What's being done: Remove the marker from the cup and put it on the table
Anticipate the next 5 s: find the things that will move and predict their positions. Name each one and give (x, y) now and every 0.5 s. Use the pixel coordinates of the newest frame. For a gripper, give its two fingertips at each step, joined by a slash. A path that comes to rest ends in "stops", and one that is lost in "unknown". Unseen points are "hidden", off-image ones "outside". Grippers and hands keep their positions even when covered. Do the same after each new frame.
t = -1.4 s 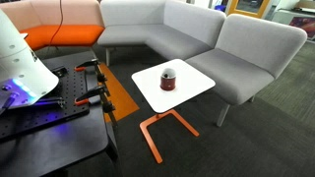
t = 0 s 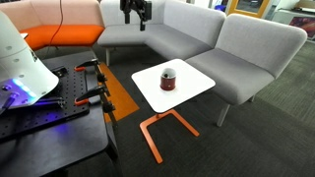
white marker with black cap: (168, 80) (168, 80) (168, 80) (168, 80) (168, 80) (168, 80) (168, 80) (168, 78) (168, 76) (170, 75) (177, 73)
gripper: (143, 30)/(128, 24) (158, 51)/(143, 44) (159, 51)/(144, 45) (163, 59)/(149, 53) (168, 68)/(161, 65) (170, 73)/(169, 72) (173, 76)/(169, 74) (170, 77)/(164, 74) (167, 77)/(164, 76) (168, 68)/(165, 67) (178, 55)/(175, 54)

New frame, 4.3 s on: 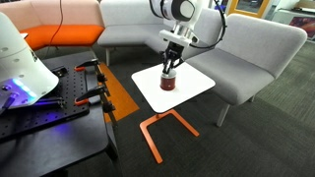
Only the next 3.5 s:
white marker with black cap: (168, 75) (175, 74) (182, 72) (189, 76) (189, 82) (190, 85) (192, 85) (193, 86)
gripper: (167, 74)/(164, 73) (174, 56)/(170, 55) (182, 68)/(179, 67) (188, 78)/(186, 76) (189, 83)/(186, 82) (190, 87)/(188, 86) (194, 84)/(188, 81) (196, 69)/(182, 63)

